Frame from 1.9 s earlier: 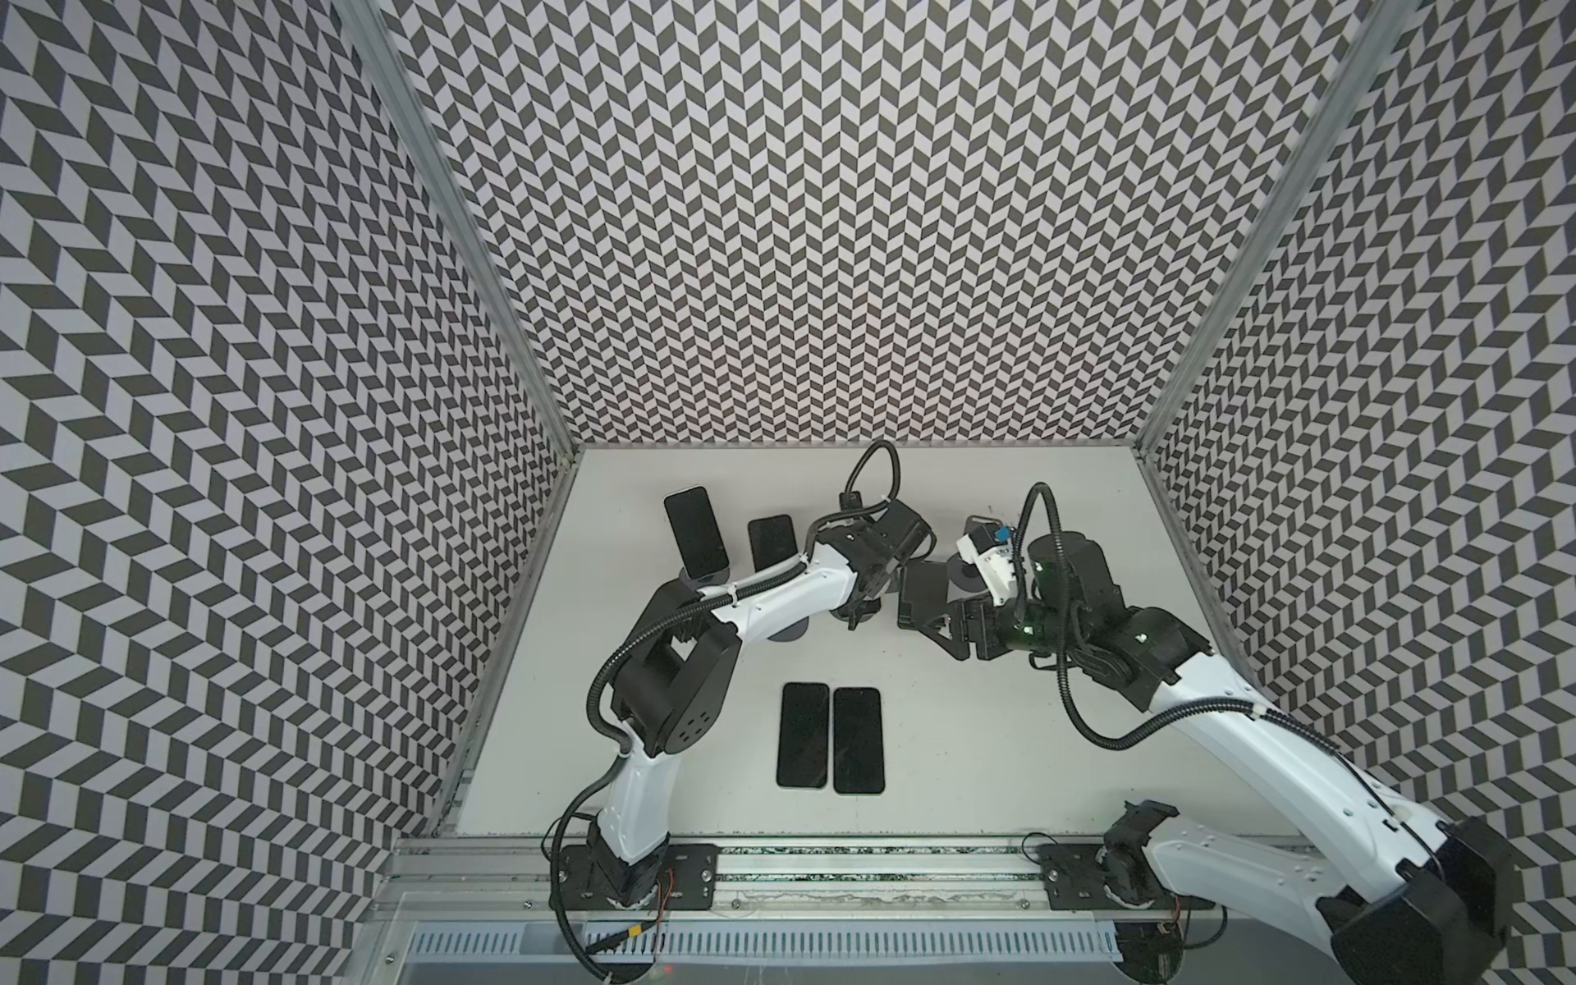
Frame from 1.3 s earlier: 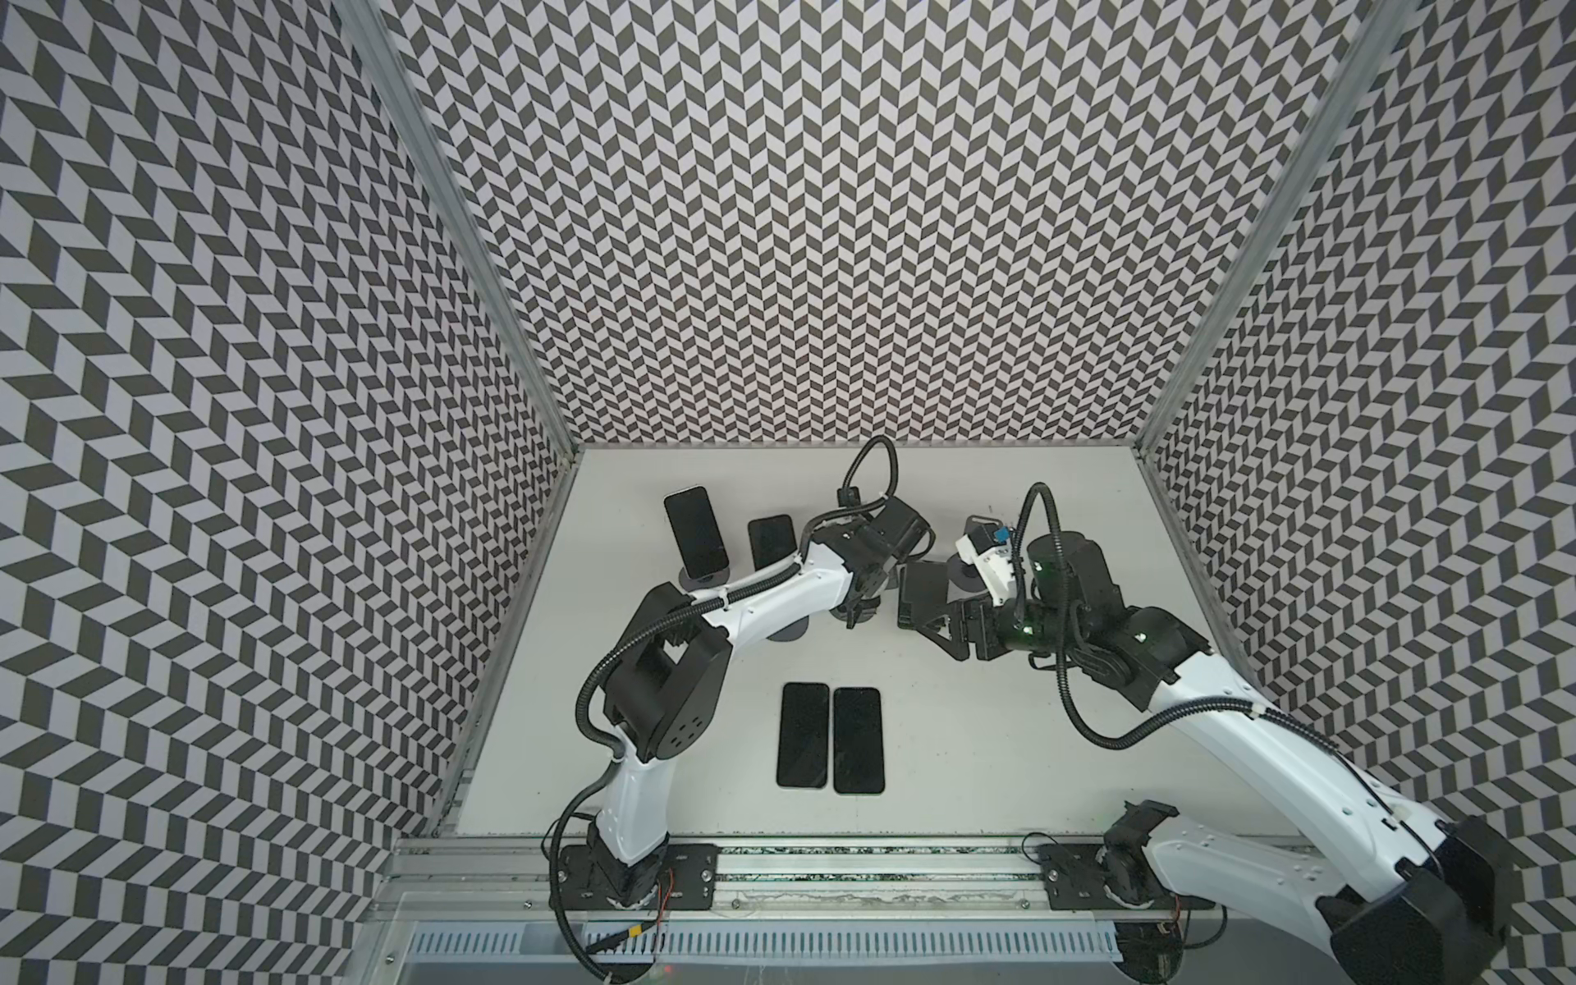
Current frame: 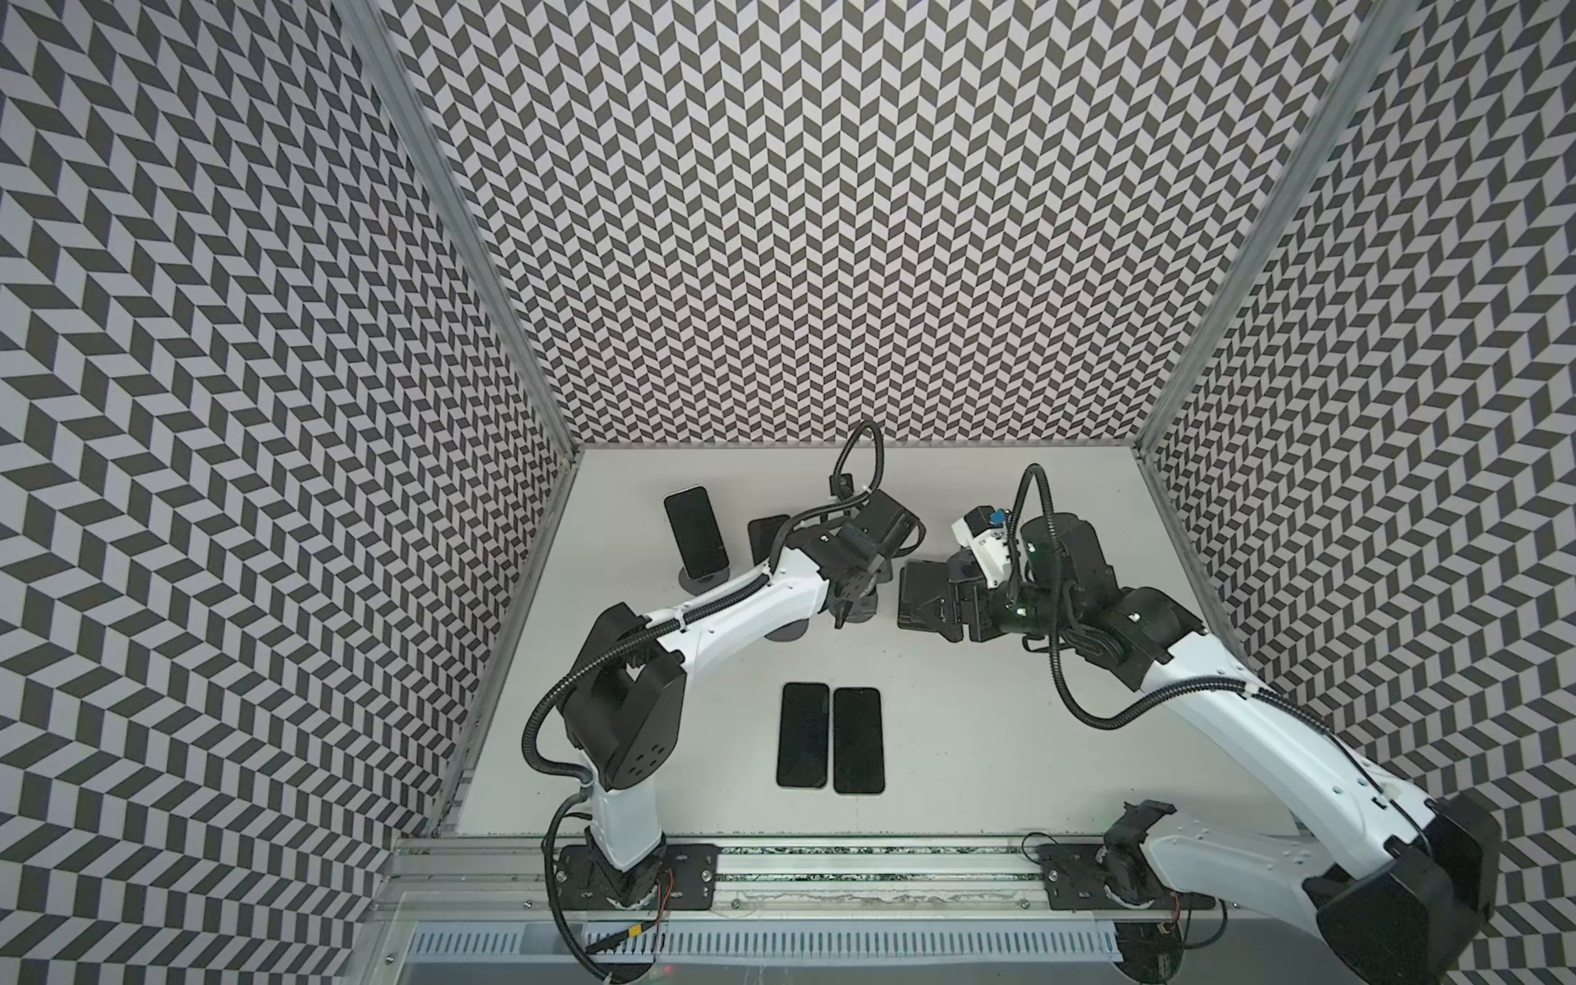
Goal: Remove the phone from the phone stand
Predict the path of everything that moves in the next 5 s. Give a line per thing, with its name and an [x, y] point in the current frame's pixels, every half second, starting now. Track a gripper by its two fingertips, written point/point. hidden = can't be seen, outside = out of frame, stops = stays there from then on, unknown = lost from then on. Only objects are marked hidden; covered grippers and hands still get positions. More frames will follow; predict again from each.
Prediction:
black smartphone: [855, 549] [855, 549] [855, 549] [855, 549] [855, 550] [854, 553] [852, 559] [850, 569] [847, 586] [840, 603] [830, 619]
left gripper: [832, 557]/[879, 557] [832, 557]/[879, 557] [832, 557]/[879, 557] [832, 557]/[879, 557] [832, 557]/[879, 557] [829, 557]/[879, 560] [827, 561]/[876, 566] [825, 569]/[874, 574] [823, 584]/[874, 591] [815, 601]/[867, 608] [806, 616]/[858, 624]

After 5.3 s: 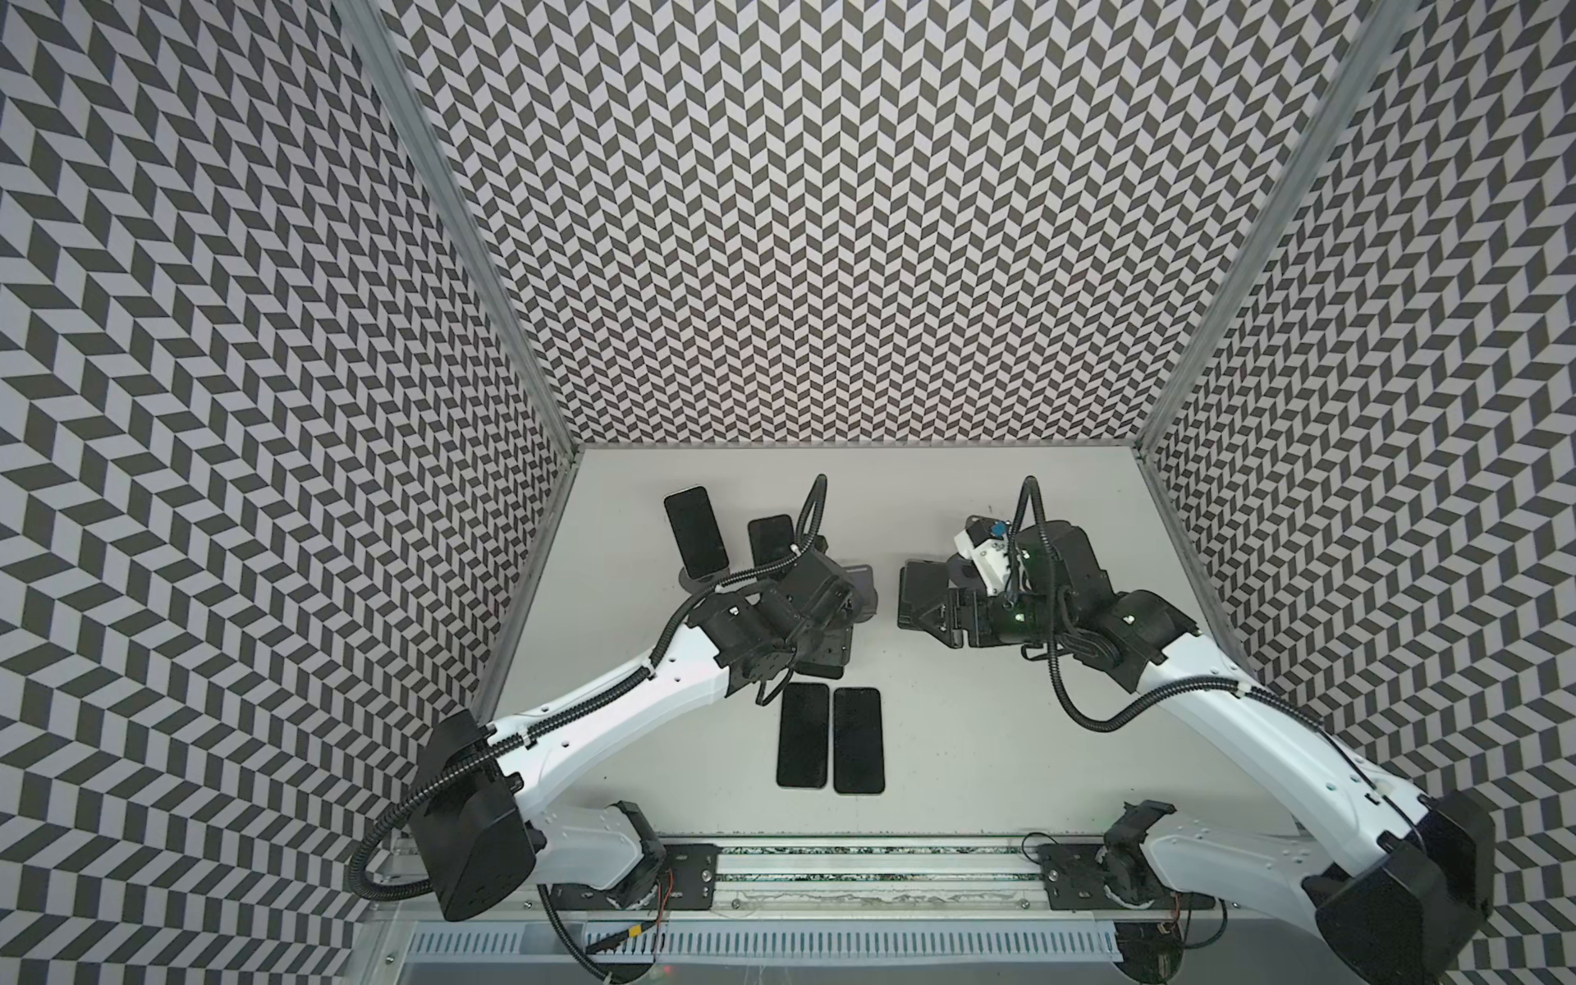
black smartphone: [825, 628] [794, 665] [762, 702] [746, 719] [738, 725] stops
left gripper: [800, 625]/[852, 633] [768, 662]/[822, 670] [735, 699]/[792, 707] [719, 715]/[776, 724] [711, 721]/[767, 728] stops
right gripper: [923, 628]/[938, 603] [916, 634]/[933, 609] [908, 639]/[927, 615] [902, 638]/[922, 616] [899, 636]/[921, 614] [899, 631]/[921, 609] [901, 630]/[923, 608] [895, 641]/[917, 618] [886, 660]/[909, 635] [871, 696]/[892, 669] [867, 706]/[886, 679]

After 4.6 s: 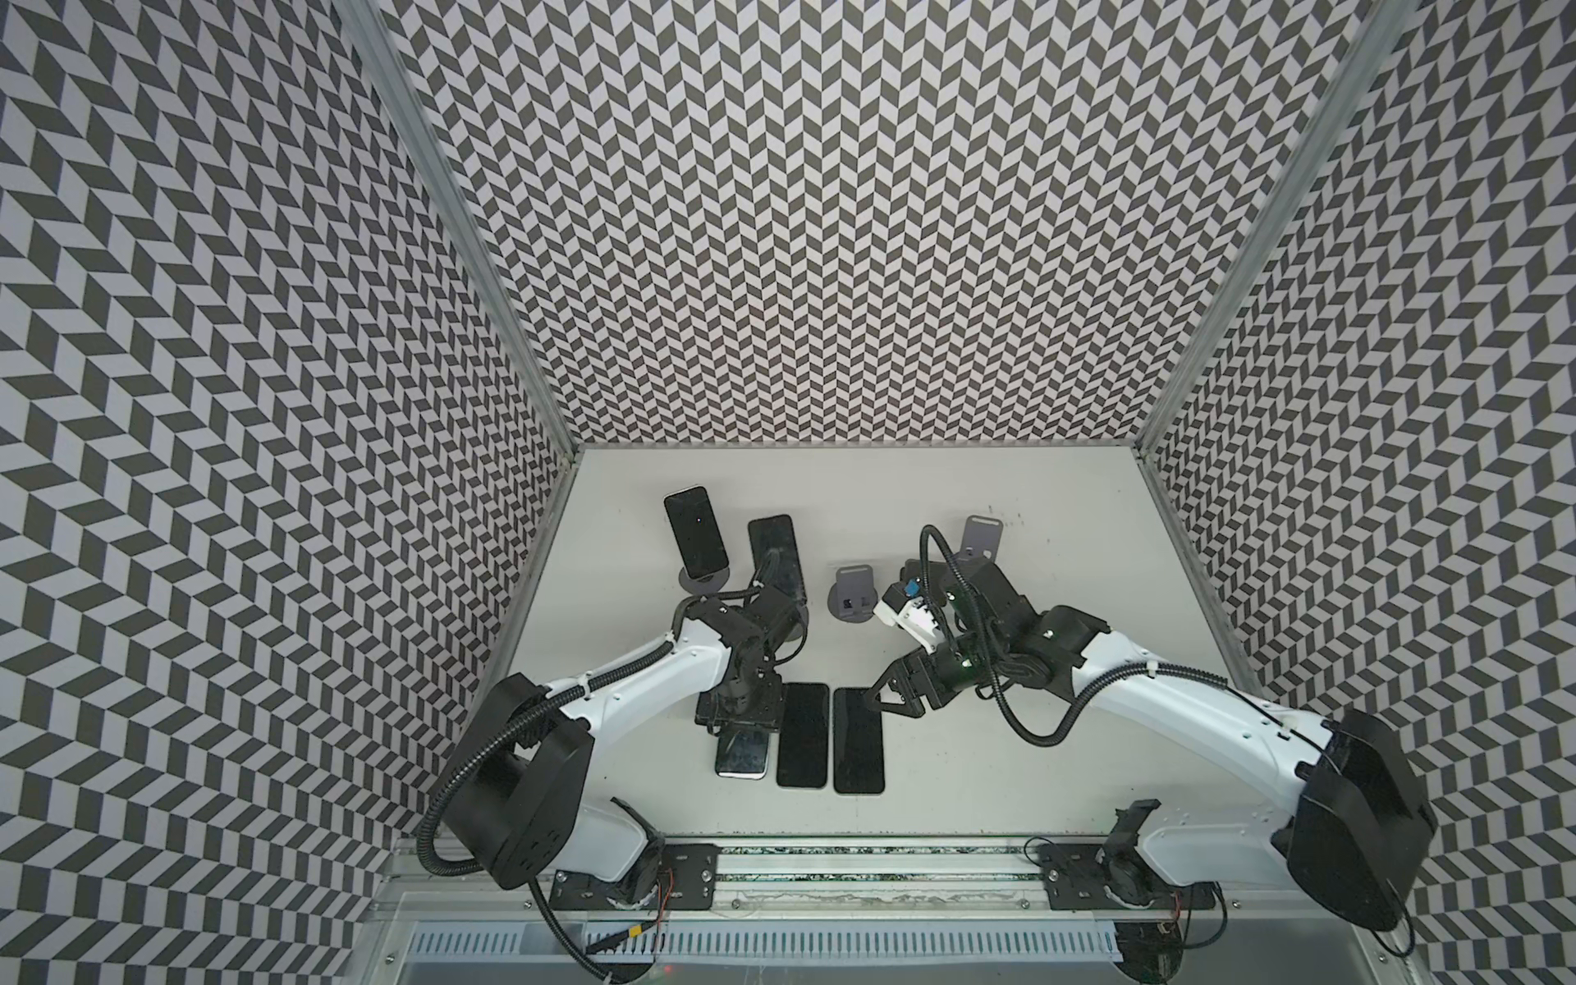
left gripper: [714, 724]/[773, 729] [712, 731]/[771, 736] [712, 731]/[771, 735] [712, 730]/[772, 733] [710, 729]/[774, 731] [703, 728]/[776, 731] [698, 724]/[780, 727] [734, 684]/[773, 662] [750, 664]/[765, 621] [736, 673]/[759, 618] [727, 679]/[750, 616]
right gripper: [867, 704]/[886, 677] [867, 707]/[886, 680] [867, 707]/[886, 680] [867, 708]/[886, 681] [867, 709]/[886, 682] [867, 709]/[887, 682] [869, 709]/[889, 682] [848, 654]/[869, 626] [815, 614]/[838, 585] [773, 601]/[799, 573] [747, 576]/[790, 559]

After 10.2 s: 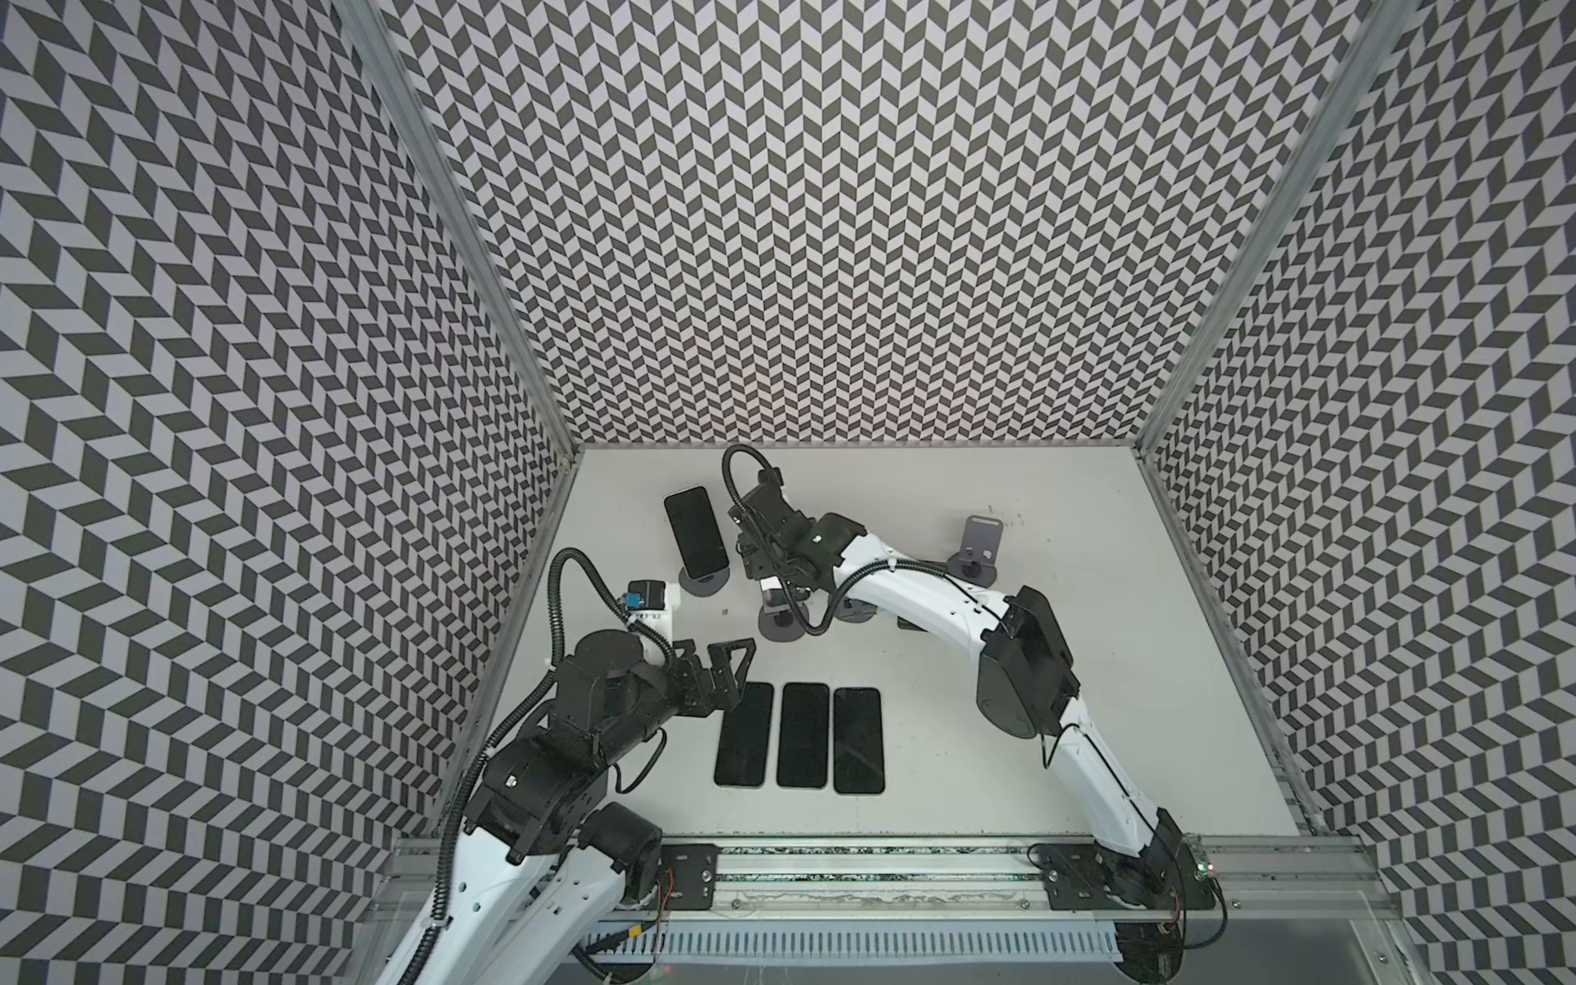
black smartphone: [776, 544] [778, 537] [797, 557] [821, 585] [855, 620] [889, 643] [922, 667] [938, 687] [951, 706] [953, 717] [948, 724]
left gripper: [734, 697]/[753, 640] [734, 697]/[753, 640] [734, 696]/[754, 638] [737, 697]/[759, 639] [758, 709]/[785, 655] [794, 726]/[825, 679] [828, 751]/[862, 710] [847, 760]/[881, 722] stops
right gripper: [749, 547]/[803, 539] [751, 540]/[805, 532] [769, 558]/[825, 551] [794, 587]/[851, 580] [826, 622]/[884, 616] [859, 644]/[918, 641] [892, 668]/[951, 667] [909, 686]/[968, 686] [921, 703]/[980, 703] [923, 713]/[982, 713] [919, 721]/[978, 721]

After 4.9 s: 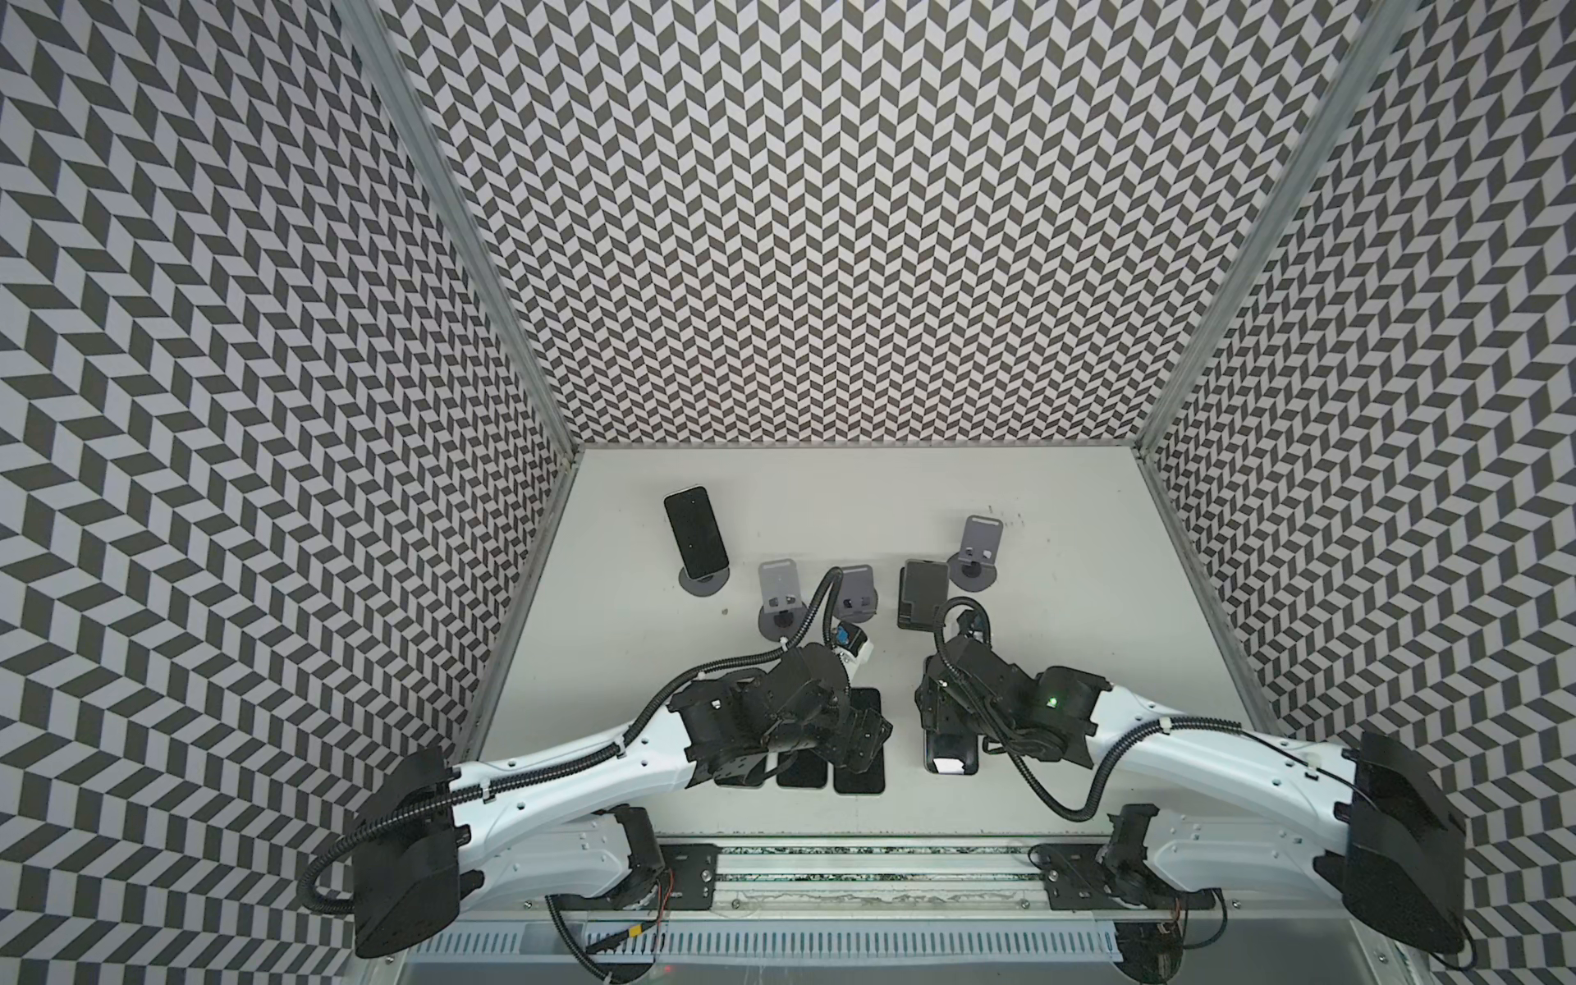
black smartphone: [950, 722] [938, 734] [928, 739] [927, 741] [926, 743] [926, 744] [922, 742] stops
left gripper: [859, 763]/[891, 726] [855, 761]/[882, 724] [837, 768]/[864, 729] [835, 768]/[862, 728] [833, 768]/[861, 727] [832, 768]/[859, 726] [826, 768]/[853, 726] stops
right gripper: [921, 719]/[980, 719] [909, 729]/[968, 729] [899, 734]/[958, 734] [898, 736]/[957, 736] [897, 738]/[956, 738] [896, 739]/[955, 739] [892, 737]/[951, 737] stops

